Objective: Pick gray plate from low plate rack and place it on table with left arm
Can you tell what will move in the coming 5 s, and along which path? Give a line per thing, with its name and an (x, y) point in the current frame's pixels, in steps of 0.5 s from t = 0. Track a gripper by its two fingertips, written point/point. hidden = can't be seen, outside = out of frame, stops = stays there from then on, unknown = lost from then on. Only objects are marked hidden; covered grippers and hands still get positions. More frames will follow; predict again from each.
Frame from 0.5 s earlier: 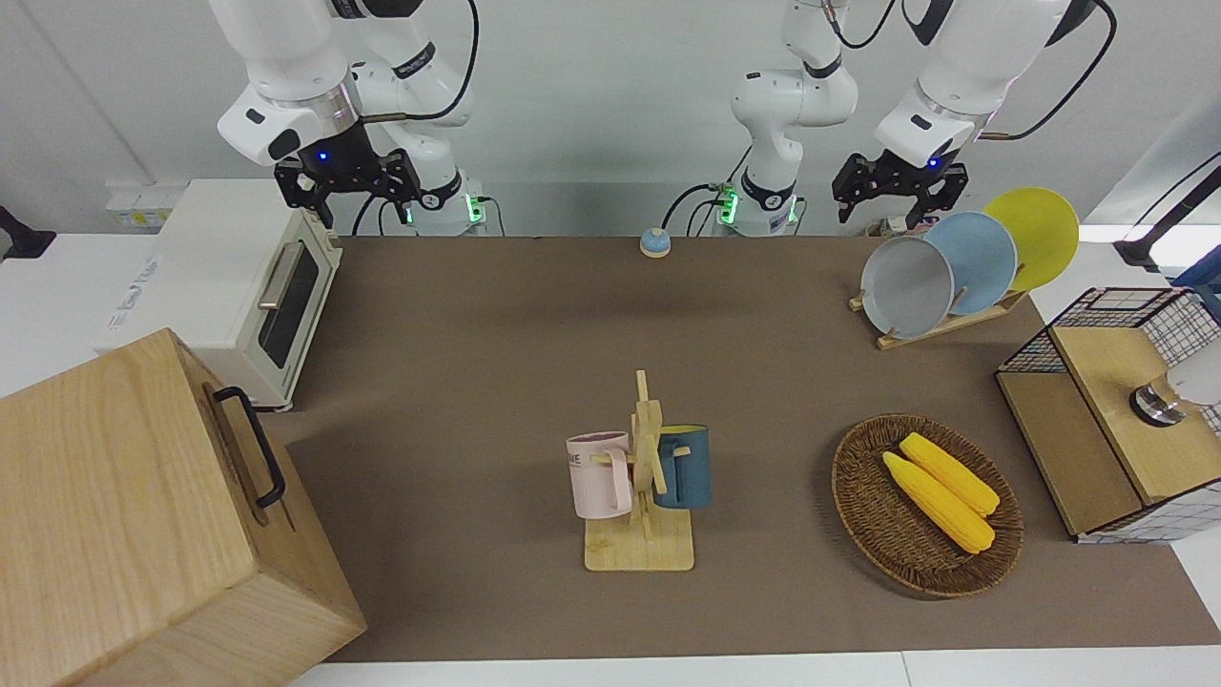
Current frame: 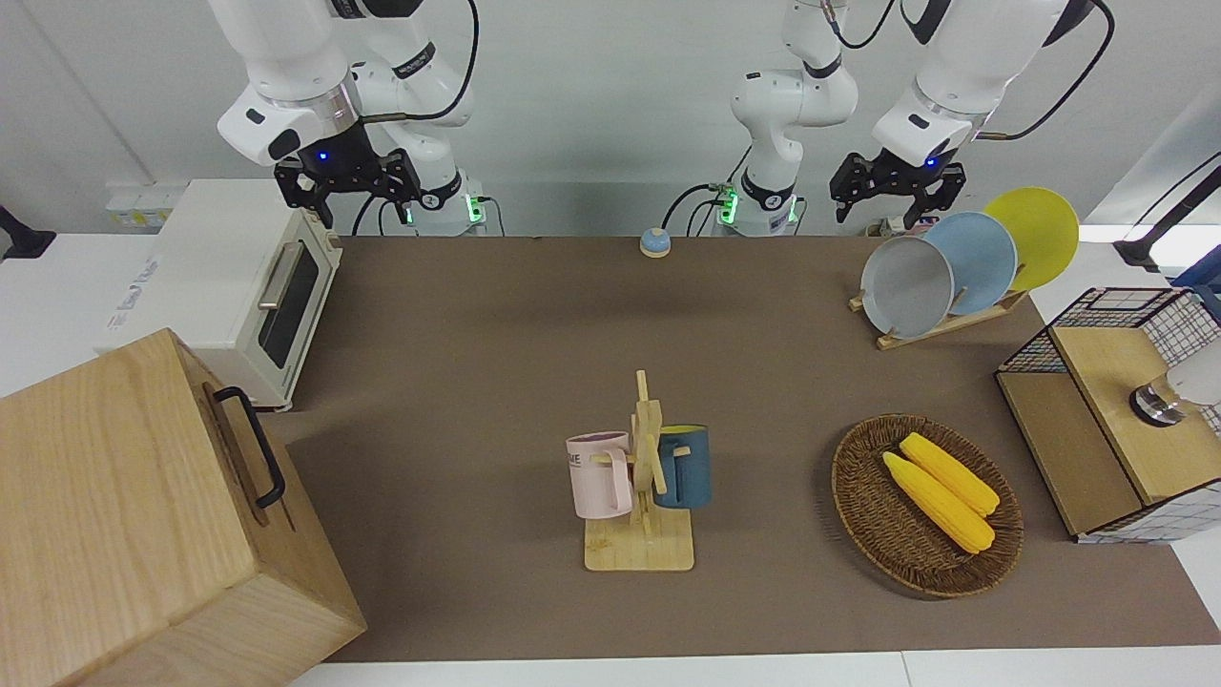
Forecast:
gray plate: (906, 286) (906, 286) (906, 286) (906, 286) (906, 286) (906, 286) (906, 286) (905, 286) (908, 283) (922, 258) (890, 261)
robot's left gripper: (843, 219)/(905, 224) (848, 220)/(909, 224) (883, 225)/(942, 223) (914, 245)/(970, 237) (919, 262)/(971, 252) (912, 271)/(959, 260) (912, 276)/(958, 264) (923, 278)/(939, 274) (929, 276)/(935, 274) (949, 244)/(955, 242) (929, 241)/(934, 240)

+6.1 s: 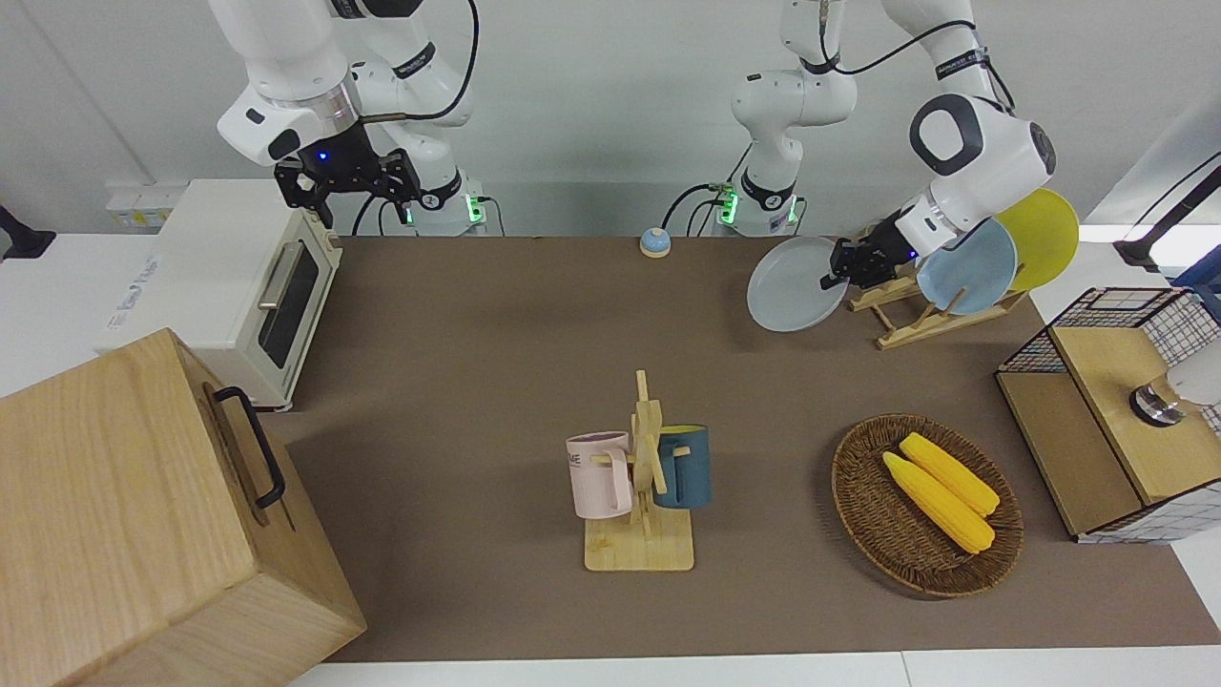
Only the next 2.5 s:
gray plate: (797, 284) (776, 297) (765, 307) (760, 315) stops
robot's left gripper: (824, 285)/(828, 287) (797, 302)/(801, 303) (791, 307)/(796, 310) (792, 301)/(819, 316) (811, 301)/(845, 317) (857, 289)/(903, 298)

